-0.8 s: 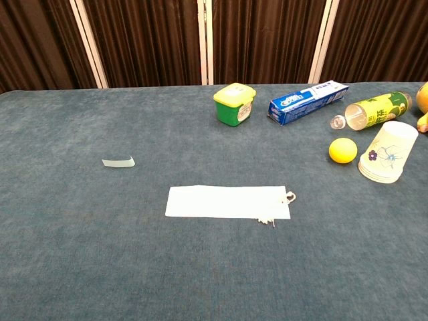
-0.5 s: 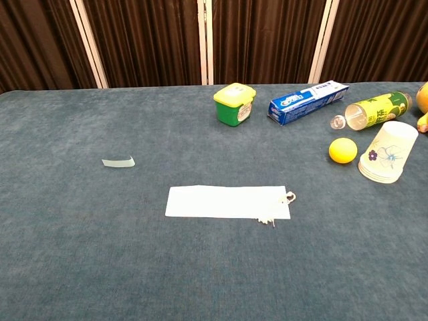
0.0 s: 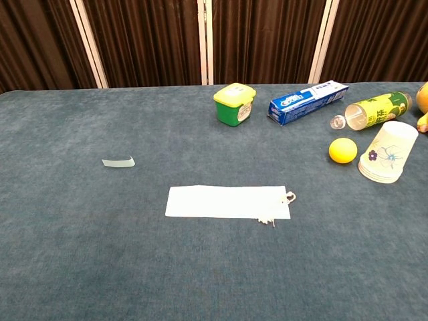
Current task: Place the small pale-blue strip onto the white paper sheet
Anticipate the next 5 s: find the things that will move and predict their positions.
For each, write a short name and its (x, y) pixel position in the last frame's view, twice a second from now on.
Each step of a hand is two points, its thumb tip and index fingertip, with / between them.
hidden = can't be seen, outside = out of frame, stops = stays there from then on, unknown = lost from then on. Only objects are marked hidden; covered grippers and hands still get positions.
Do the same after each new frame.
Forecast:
small pale-blue strip: (119, 163) (119, 163) (119, 163) (119, 163) (123, 162) (164, 166) (198, 182) (214, 197) (216, 203) stops
left robot hand: outside (56, 148)/(69, 134) (93, 162)/(102, 152) (108, 166)/(113, 160) (117, 165)/(120, 160) (156, 168)/(160, 164) (192, 184)/(196, 179) (205, 186)/(227, 145) (154, 146)/(184, 77) outside outside

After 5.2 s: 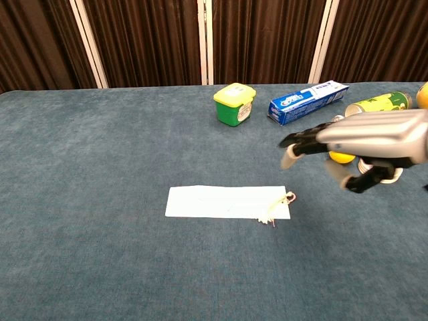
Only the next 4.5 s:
small pale-blue strip: (216, 203) (216, 203) (216, 203) (218, 202) (228, 200) (236, 200) (241, 200) (242, 203) (250, 209) (252, 211)
right robot hand: (327, 163)/(285, 167) (253, 177)/(227, 195) (242, 187)/(222, 201) (245, 188)/(228, 202) (251, 191)/(237, 207) (253, 190)/(241, 206) (257, 189)/(246, 204) (257, 191)/(247, 205) (265, 136)/(244, 153) (359, 126)/(313, 68)

